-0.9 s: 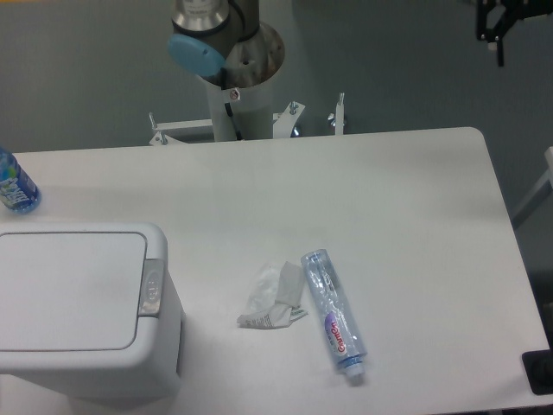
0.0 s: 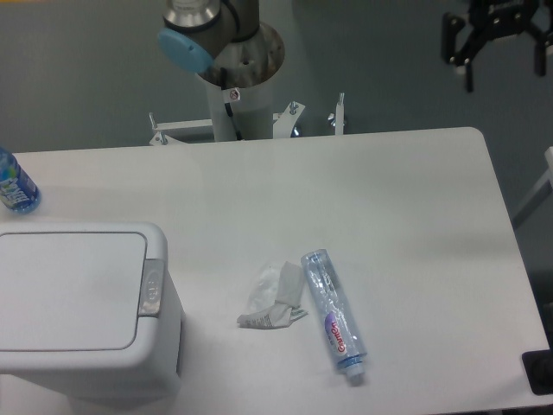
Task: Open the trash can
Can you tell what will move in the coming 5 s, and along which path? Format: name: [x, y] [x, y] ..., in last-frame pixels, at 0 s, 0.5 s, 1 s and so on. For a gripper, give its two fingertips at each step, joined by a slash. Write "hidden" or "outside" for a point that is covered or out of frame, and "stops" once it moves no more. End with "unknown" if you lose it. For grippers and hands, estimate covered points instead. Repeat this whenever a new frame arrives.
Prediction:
white trash can lid: [70, 290] [70, 290] [70, 290] [70, 290] [70, 290] [70, 290] [70, 290] [70, 290] [25, 266] [4, 274] [4, 290]
gripper: [542, 70]/[473, 86] [462, 128]/[399, 142] [349, 234]/[284, 245] [265, 268]/[198, 274] [239, 285]/[173, 290] [229, 285]/[162, 289] [220, 287]/[153, 291] [221, 290]/[154, 293] [221, 291]/[155, 295] [221, 289]/[153, 292] [322, 249]/[250, 265]

